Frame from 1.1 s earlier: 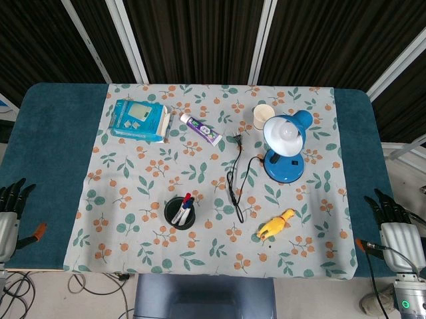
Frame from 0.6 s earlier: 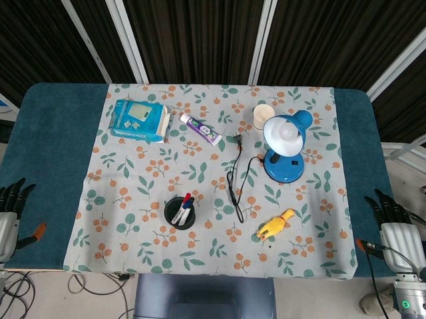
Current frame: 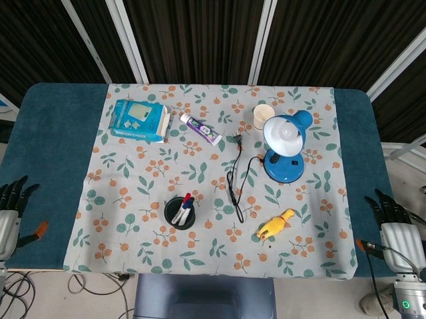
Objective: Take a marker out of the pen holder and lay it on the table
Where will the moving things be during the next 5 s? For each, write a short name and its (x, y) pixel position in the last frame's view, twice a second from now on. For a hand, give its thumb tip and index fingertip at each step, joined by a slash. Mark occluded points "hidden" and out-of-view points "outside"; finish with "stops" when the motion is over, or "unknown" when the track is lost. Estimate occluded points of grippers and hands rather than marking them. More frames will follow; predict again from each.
red-capped marker: (182, 207) (182, 207) (182, 207) (182, 207) (182, 207) (183, 207) (183, 208) (183, 209) (184, 210) (184, 210) (173, 196)
left robot hand: (47, 223)/(39, 185) (74, 207)/(77, 176) (130, 192)/(139, 169) (156, 198)/(165, 181) (171, 202)/(179, 187) (181, 205)/(187, 192) (185, 207)/(189, 195) (186, 208)/(189, 197) (186, 209)/(190, 198) (186, 209)/(190, 199) (171, 198)/(174, 189)

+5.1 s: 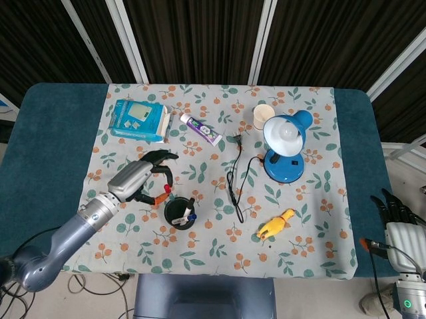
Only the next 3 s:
red-capped marker: (170, 193) (138, 185) (144, 192) (155, 206) (163, 199) (169, 196) (170, 197)
left robot hand: (168, 195)/(170, 186) (137, 187)/(139, 179) (142, 193)/(144, 185) (154, 205)/(156, 197) (156, 200)/(164, 172) (122, 187)/(129, 147) (75, 206)/(76, 165)

